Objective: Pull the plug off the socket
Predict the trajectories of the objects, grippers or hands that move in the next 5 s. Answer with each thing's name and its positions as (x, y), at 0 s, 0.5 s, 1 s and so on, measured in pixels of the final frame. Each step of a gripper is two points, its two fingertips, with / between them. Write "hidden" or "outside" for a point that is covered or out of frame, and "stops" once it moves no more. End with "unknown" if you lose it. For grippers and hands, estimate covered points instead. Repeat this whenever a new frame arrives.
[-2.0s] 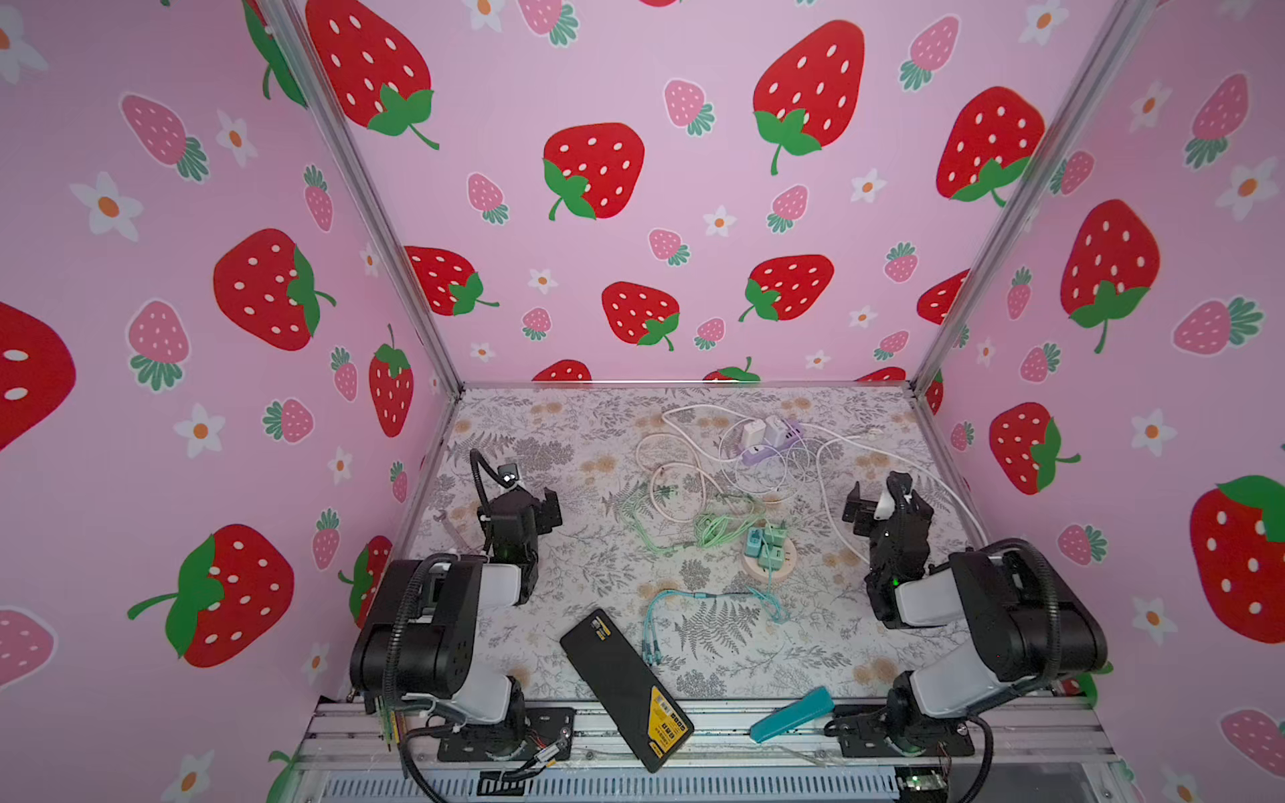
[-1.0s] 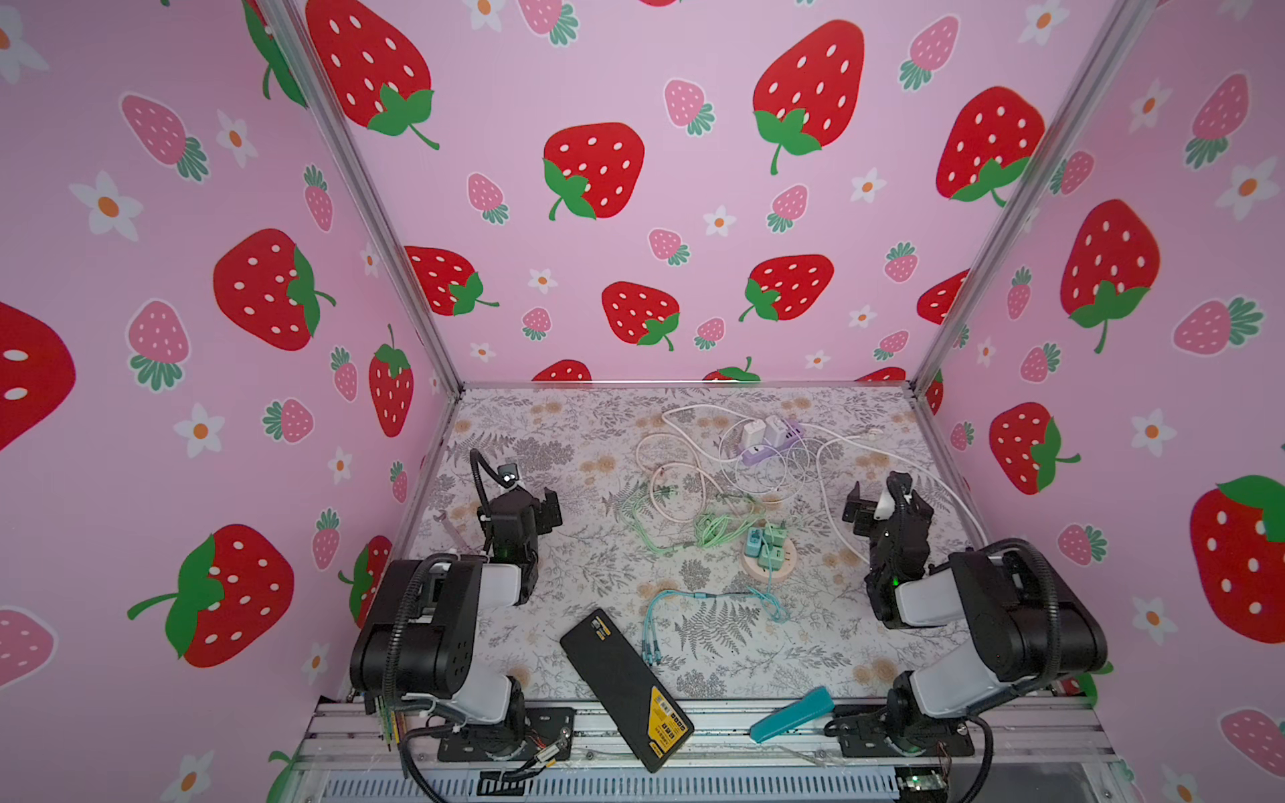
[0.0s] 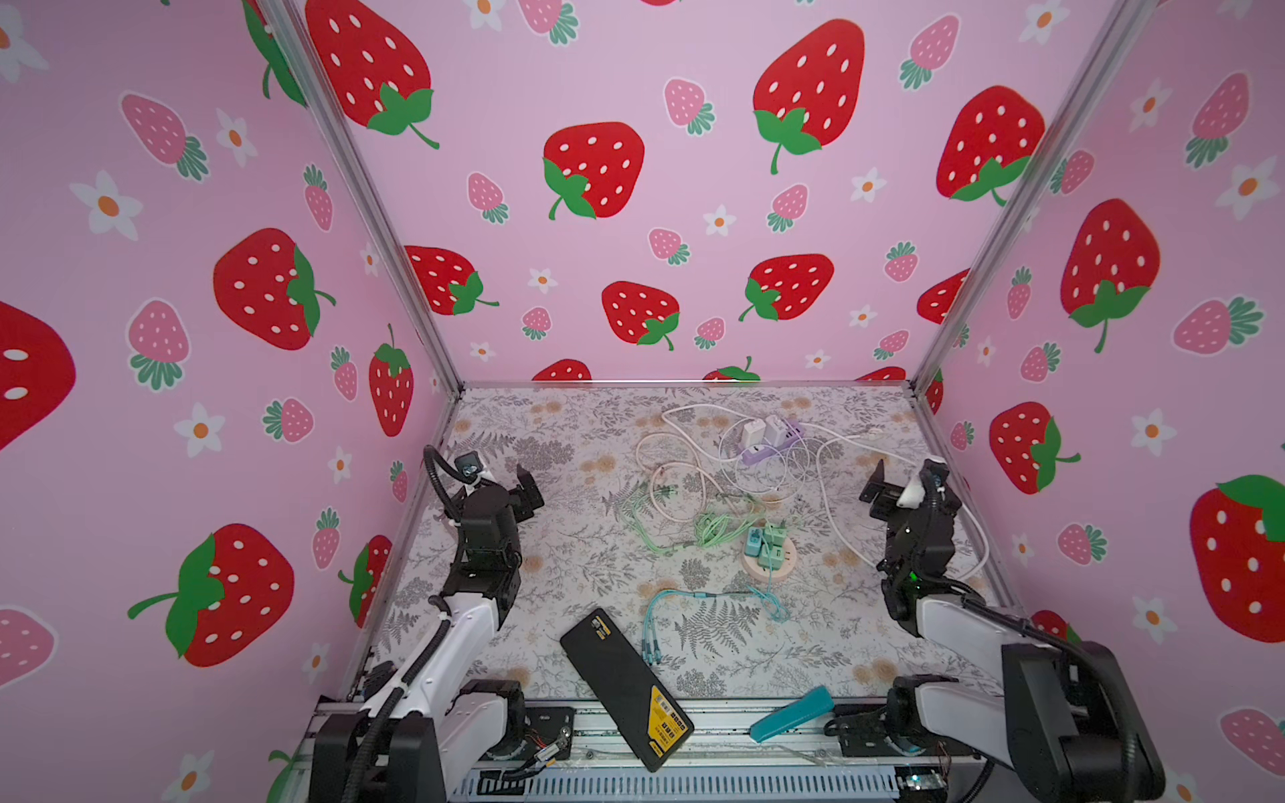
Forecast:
teal cable: (703, 612) (703, 612) (703, 612) (703, 612) (695, 610) (679, 606) stops
left gripper: (468, 472)/(522, 468) (542, 466)/(592, 466) (703, 508)/(737, 530) (769, 536)/(799, 568) (753, 546)/(771, 562) (719, 536)/(733, 548) (716, 526)/(732, 537) (723, 520)/(739, 531) (733, 524)/(751, 534) (749, 547)/(767, 560) (753, 555)/(769, 568)
right gripper: (879, 460)/(932, 468) (843, 444)/(891, 454) (797, 476)/(837, 478) (801, 482)/(837, 484) (797, 498)/(827, 497) (793, 520)/(815, 512) (799, 533)/(817, 518) (788, 545)/(805, 528) (781, 557)/(797, 539) (765, 561)/(779, 541) (757, 560)/(772, 540)

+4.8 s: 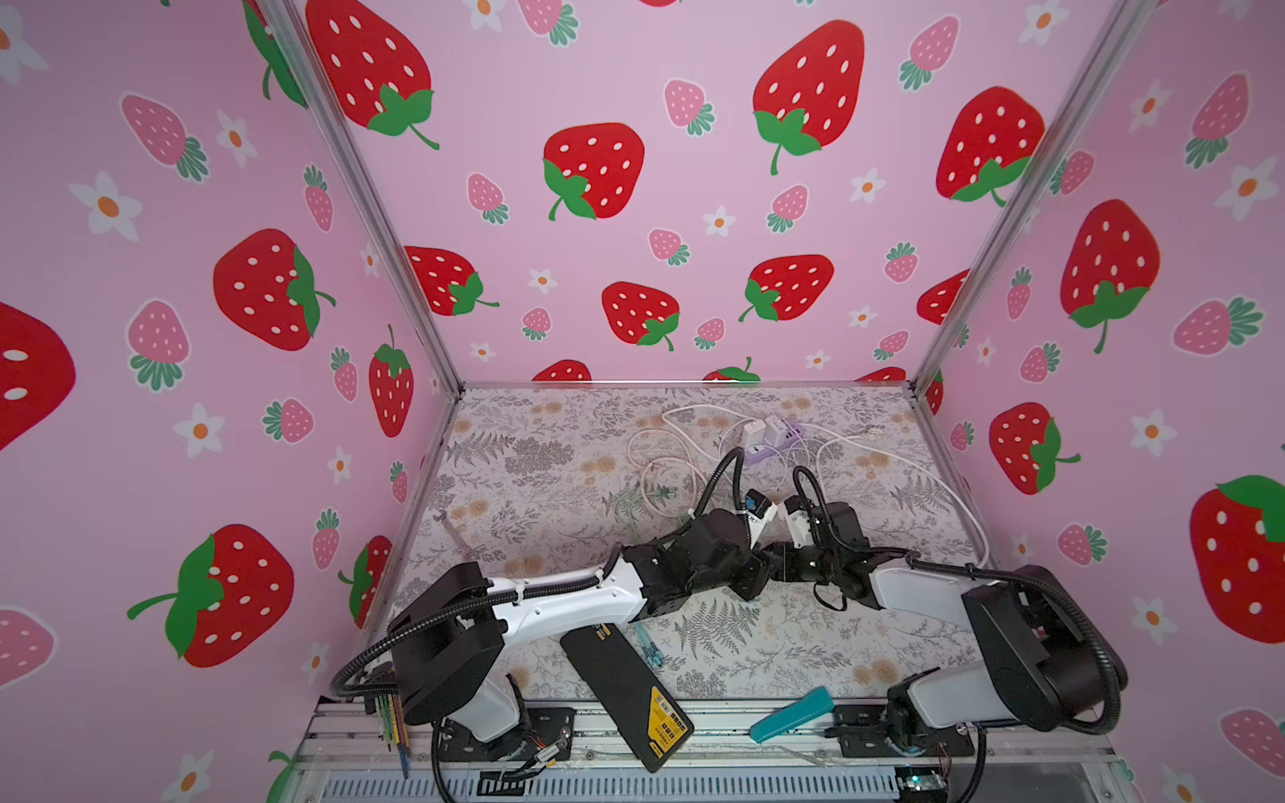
round pink socket: (753, 554) (749, 554) (746, 554) (745, 554) (745, 554) hidden hidden hidden hidden hidden (728, 546)
teal cable: (679, 604) (675, 602) (670, 601) (667, 600) (667, 599) (667, 598) (665, 597) (664, 595) stops
left gripper: (755, 554)/(771, 568) (749, 556)/(765, 568) (739, 552)/(754, 564) (737, 551)/(750, 564) (745, 551)/(757, 566) (747, 550)/(759, 566) (743, 548)/(755, 562) (737, 544)/(750, 557) (734, 543)/(748, 556) (731, 542)/(745, 555) (718, 537)/(732, 548)
right gripper: (759, 560)/(773, 540) (755, 560)/(771, 540) (752, 559)/(770, 540) (753, 559)/(770, 540) (755, 560)/(771, 540) (755, 560)/(771, 540) (755, 559)/(771, 539) (754, 556)/(768, 537) (751, 554)/(764, 536) (745, 552)/(760, 534) (737, 546)/(752, 529)

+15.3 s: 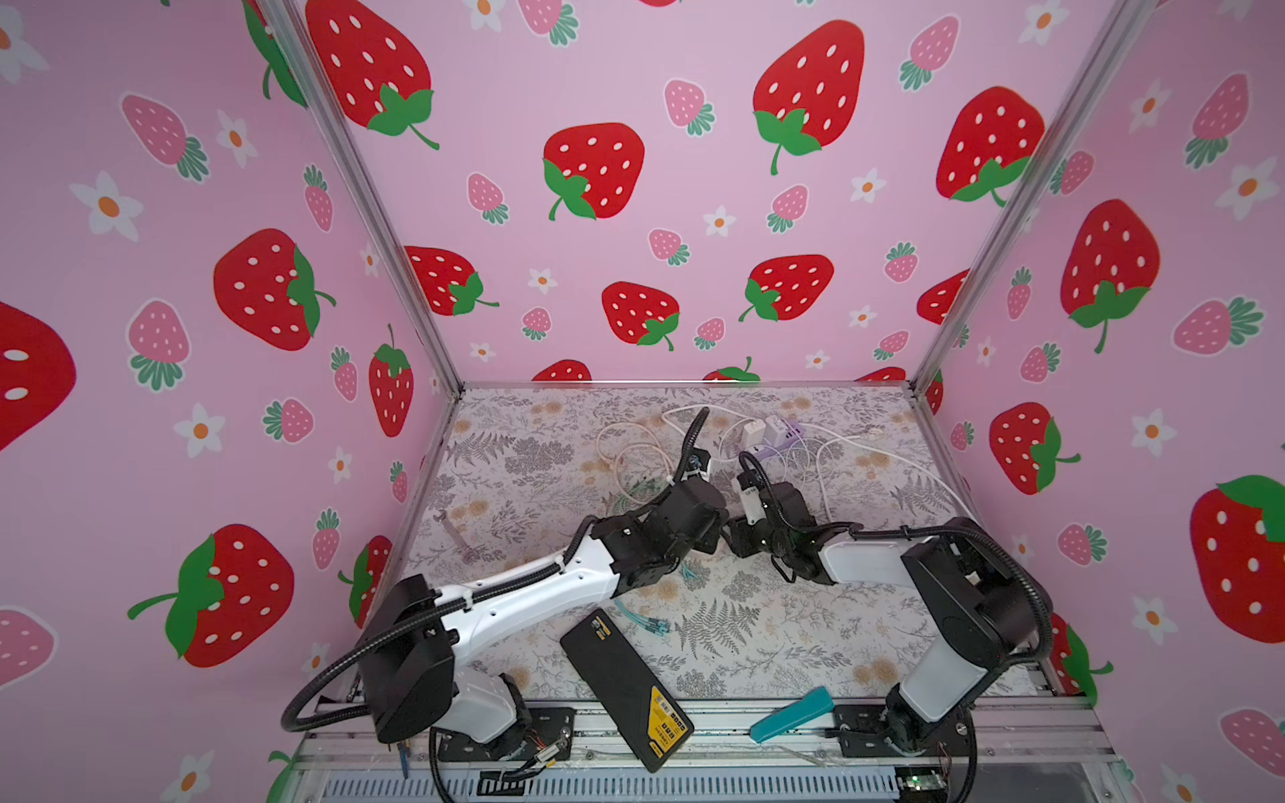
green cable: (655, 504) (646, 501) (630, 501) (611, 504) stops
left gripper: (705, 520)/(719, 532) (629, 496)/(648, 504) (549, 481)/(568, 482) (514, 490)/(531, 486) (528, 515)/(545, 505) (530, 519)/(548, 509) (522, 514)/(545, 499) (512, 484)/(538, 478) (568, 464)/(592, 470) (636, 504)/(657, 516) (655, 512)/(674, 525)

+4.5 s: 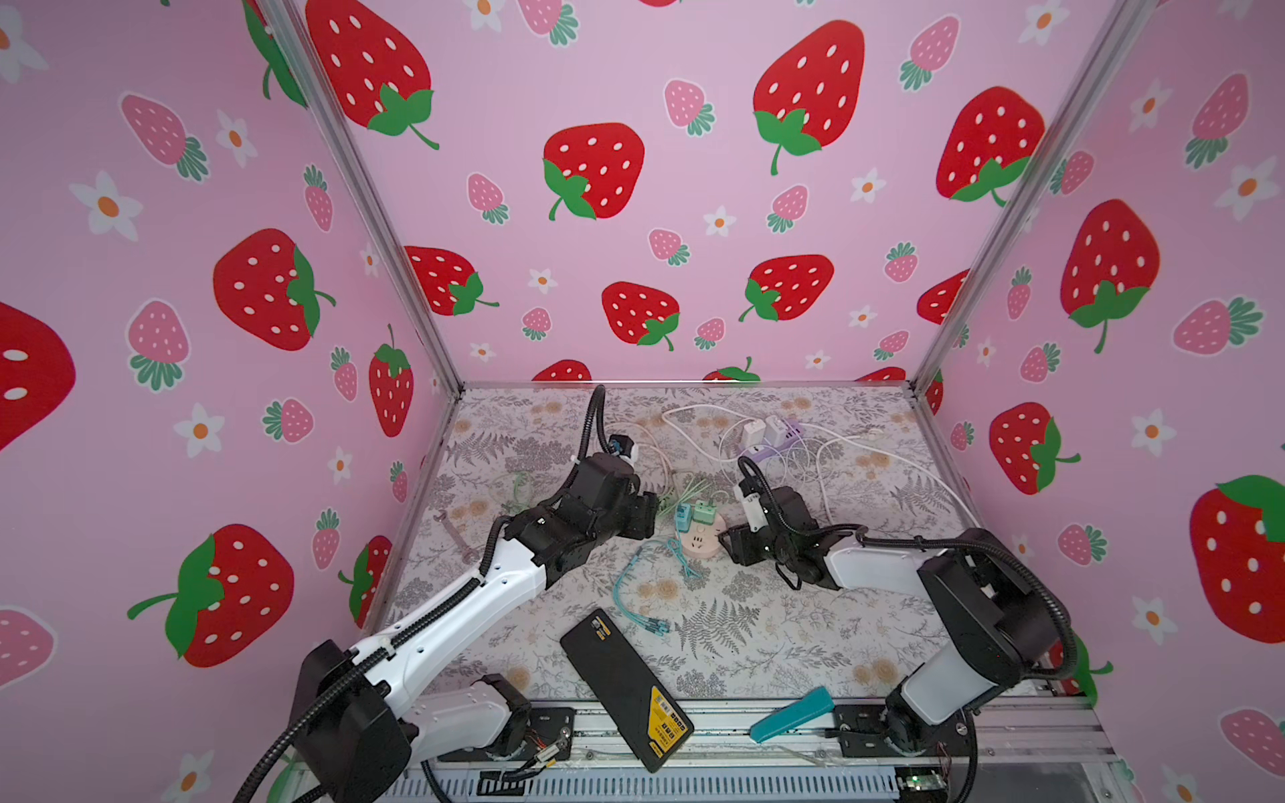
left gripper: (636, 504)/(657, 516) (655, 512)/(674, 525) (673, 517)/(690, 531) (681, 511)/(698, 525) (685, 508)/(701, 520) stops

